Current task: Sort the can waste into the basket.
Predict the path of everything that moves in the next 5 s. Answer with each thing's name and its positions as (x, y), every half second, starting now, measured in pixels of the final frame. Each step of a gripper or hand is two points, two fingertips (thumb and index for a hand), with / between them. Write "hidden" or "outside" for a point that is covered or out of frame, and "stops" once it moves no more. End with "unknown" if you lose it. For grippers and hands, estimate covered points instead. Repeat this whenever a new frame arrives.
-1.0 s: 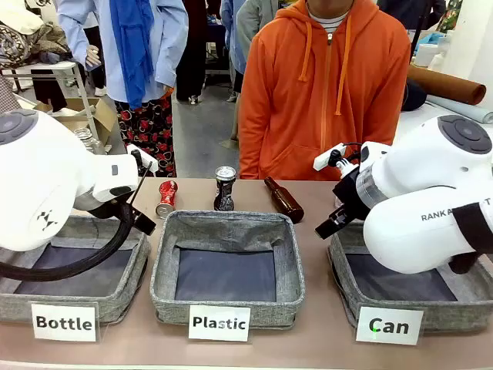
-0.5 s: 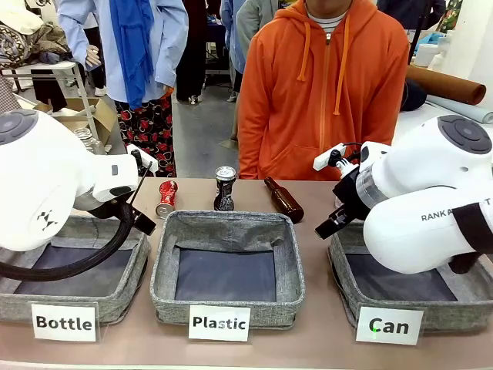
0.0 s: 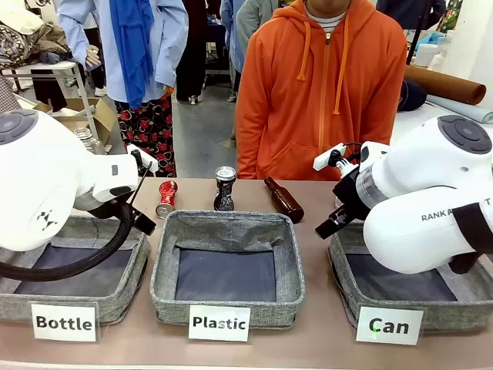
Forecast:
brown glass bottle: (285, 200) (285, 200) (285, 200) (285, 200) (285, 200) (287, 186) (246, 107) (152, 194) (98, 251) (101, 263) (103, 272)
hand on the left: outside outside outside (297, 195)/(287, 204) (293, 196)/(285, 206) (297, 180)/(283, 188) (257, 109)/(245, 130) (171, 195)/(140, 206) (127, 229)/(91, 236) (145, 188)/(124, 197) (174, 156)/(166, 166)
robot's left gripper: (150, 232)/(123, 215) (159, 213)/(129, 199) (62, 159)/(49, 164) outside outside outside (69, 171)/(60, 188) outside outside outside outside
robot's right gripper: (341, 215)/(315, 233) (343, 195)/(315, 210) (453, 179)/(437, 158) outside outside outside stops

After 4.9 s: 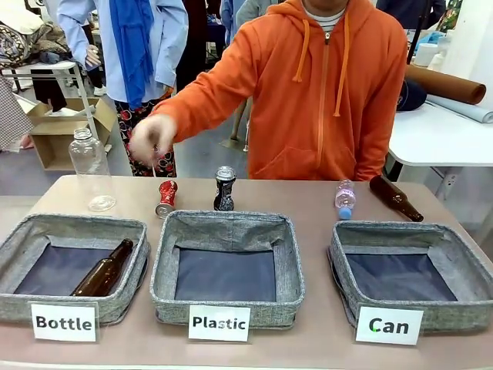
small plastic bottle with blue cap: (345, 198) (345, 198) (345, 198) (344, 198) (343, 198) (326, 166) (295, 148) (260, 232) (251, 269) (256, 272) (258, 273)
hand on the left: (160, 154)/(151, 165) (229, 163)/(224, 172) (297, 172)/(297, 180) (332, 181)/(331, 195) (357, 190)/(355, 211) (338, 153)/(335, 172) (315, 140)/(308, 159) (282, 226)/(261, 247) (280, 245)/(257, 264) (307, 193)/(298, 212) (324, 152)/(320, 160)
robot's left gripper: outside (49, 159)/(39, 179) (148, 193)/(123, 199) (151, 190)/(127, 196) (179, 151)/(165, 144) (193, 174)/(192, 160) (192, 173)/(191, 156) (99, 190)/(115, 164) (31, 222)/(54, 182) (85, 202)/(104, 167) (190, 182)/(193, 159)

